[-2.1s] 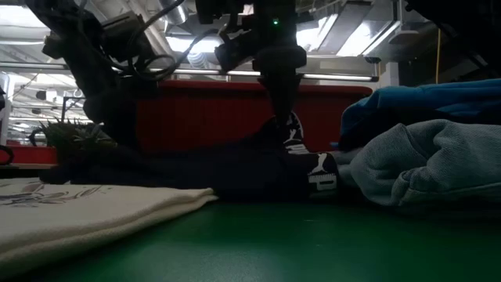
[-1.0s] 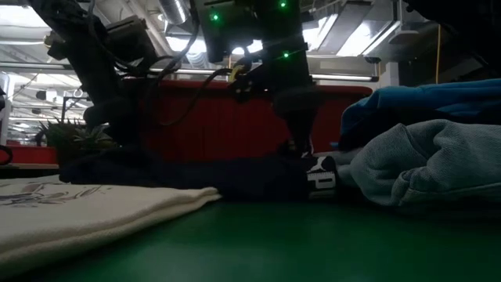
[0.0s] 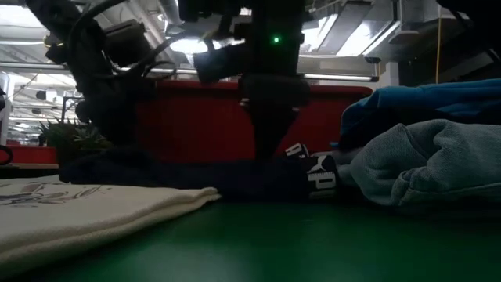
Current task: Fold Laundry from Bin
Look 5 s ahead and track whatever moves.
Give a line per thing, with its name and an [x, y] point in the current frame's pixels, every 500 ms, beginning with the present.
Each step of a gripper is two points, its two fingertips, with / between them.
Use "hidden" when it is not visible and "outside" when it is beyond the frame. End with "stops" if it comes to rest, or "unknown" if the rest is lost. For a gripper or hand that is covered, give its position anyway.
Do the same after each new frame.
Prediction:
navy Puma boxer briefs: [205, 175] [205, 177] [205, 177] [205, 177] [203, 178] [194, 176] [190, 177] stops
cream printed tote bag: [86, 212] [85, 213] [85, 213] [85, 213] [83, 213] [78, 202] stops
robot's left gripper: [140, 162]/[139, 162] [127, 172]/[127, 172] [123, 134]/[123, 134] [100, 153]/[100, 153] [59, 195]/[59, 195] [33, 191]/[33, 191] [26, 180]/[26, 180] [27, 179]/[27, 179] [39, 180]/[27, 177] [36, 180]/[7, 169] [30, 180]/[4, 169]
robot's right gripper: [263, 161]/[262, 153] [276, 191]/[274, 182] [251, 145]/[251, 141] [282, 177]/[279, 168] [312, 209]/[304, 197] [296, 176]/[288, 169] [305, 124]/[291, 123] [303, 115]/[285, 120] [302, 162]/[285, 161] [310, 208]/[294, 200] [303, 186]/[288, 182]

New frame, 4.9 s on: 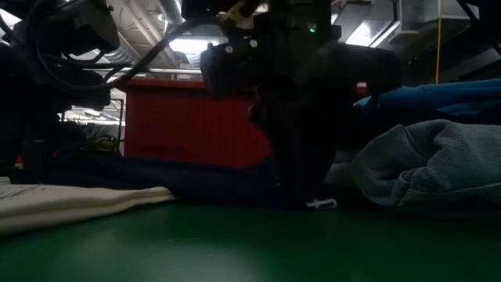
navy Puma boxer briefs: [189, 180] [189, 180] [189, 179] [189, 180] [189, 180] [189, 181] [189, 181] [188, 182] [184, 172] [173, 146] [171, 113]
robot's left gripper: [30, 180]/[4, 169] [32, 180]/[6, 168] [32, 180]/[7, 168] [33, 179]/[8, 168] [41, 169]/[16, 155] [90, 149]/[67, 140] [81, 170]/[52, 170] [80, 185]/[53, 189] [77, 186]/[75, 187] [74, 125]/[74, 125] [97, 41]/[96, 40]
robot's right gripper: [310, 202]/[293, 196] [283, 145]/[270, 147] [281, 146]/[268, 147] [310, 181]/[296, 177] [310, 221]/[297, 212] [311, 226]/[298, 217] [311, 227]/[298, 218] [311, 227]/[298, 218] [298, 220]/[297, 220] [291, 137]/[290, 137] [287, 64]/[287, 64]

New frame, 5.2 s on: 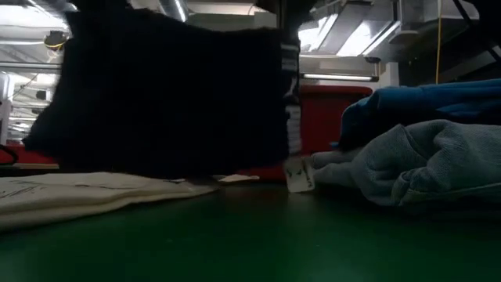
navy Puma boxer briefs: [172, 97] [258, 69] [345, 59] [389, 73] [400, 69] [400, 70] [399, 80] [404, 87] stops
robot's left gripper: [114, 37]/[114, 36] outside [303, 6]/[303, 5] [325, 53]/[325, 53] [337, 40]/[337, 39] [361, 53]/[361, 53] [369, 56]/[372, 53] [368, 93]/[377, 76] [373, 50]/[382, 19] [366, 59]/[374, 29] [373, 21]/outside
robot's right gripper: [285, 43]/[285, 43] [327, 28]/[327, 28] [408, 14]/[408, 14] [485, 24]/[485, 24] outside outside outside outside outside outside [477, 40]/[457, 58]

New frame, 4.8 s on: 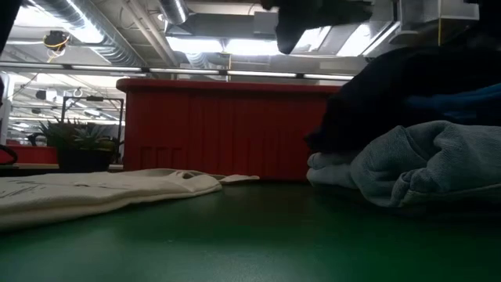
navy Puma boxer briefs: [407, 86] [407, 87] [407, 88] [407, 89] [407, 90] [407, 93] [405, 101] [395, 102] [373, 99] [351, 92] [330, 84]
folded light denim jeans: [429, 166] [429, 166] [429, 166] [429, 166] [429, 166] [427, 168] [420, 173] [405, 174] [379, 174] [356, 176] [340, 175]
folded blue and black garment: [429, 114] [429, 114] [429, 114] [429, 114] [429, 114] [429, 116] [426, 123] [412, 123] [389, 119] [371, 114] [358, 109]
robot's left gripper: [373, 9]/outside [374, 51]/[386, 30] [366, 85]/[377, 68] [391, 1]/outside outside [423, 116]/[442, 115] [366, 176]/[367, 184] [335, 178]/[335, 178] [249, 189]/[249, 189] [171, 202]/[171, 202] [196, 187]/[195, 179]
robot's right gripper: outside [484, 103]/[467, 110] [497, 129]/[476, 129] [489, 97]/[466, 102] [474, 96]/[451, 101] [475, 96]/[452, 101] [475, 96]/[452, 101] [491, 91]/[465, 98] outside outside outside

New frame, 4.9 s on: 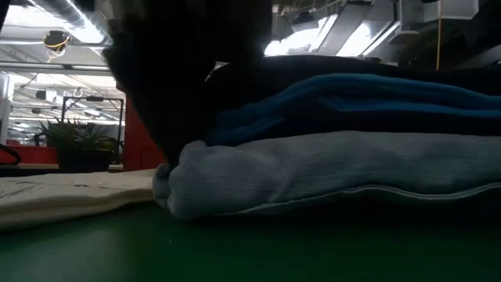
navy Puma boxer briefs: [333, 86] [322, 76] [317, 71] [319, 72] [323, 72] [330, 74] [342, 77] [352, 80] stops
folded light denim jeans: [338, 177] [347, 168] [351, 164] [352, 165] [355, 166] [358, 167] [359, 171] stops
folded blue and black garment: [356, 110] [365, 102] [368, 99] [370, 100] [375, 102] [372, 106] [360, 113] [351, 119] stops
robot's left gripper: [185, 199]/[184, 197] [251, 79]/[255, 51] outside [290, 28]/[293, 15] [290, 78]/[292, 70] [258, 145]/[258, 139] [281, 117]/[279, 105] [236, 128]/[234, 119] [241, 114]/[242, 106] [240, 48]/[240, 38] [236, 31]/[237, 22]
robot's right gripper: outside outside outside outside outside outside/[499, 151] [430, 147]/[412, 150] [449, 94]/[426, 105] outside/[467, 80] [392, 18]/[373, 32] [292, 13]/[294, 16]

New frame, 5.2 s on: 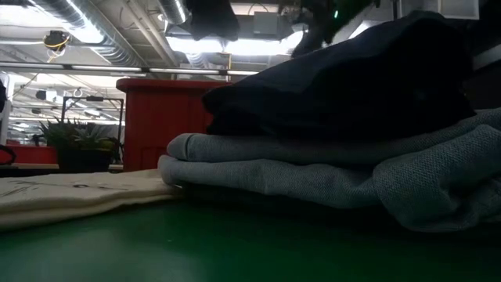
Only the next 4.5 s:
robot's left gripper: [237, 38]/[239, 31] [237, 48]/[240, 42] [236, 52]/[239, 47] stops
robot's right gripper: [292, 51]/[295, 52] [277, 100]/[281, 101] [278, 123]/[281, 124] [288, 149]/[289, 150] [295, 156]/[294, 157] [304, 173]/[302, 173] [304, 176]/[301, 176] [301, 177]/[299, 178] [298, 170]/[297, 171] [271, 113]/[271, 113]

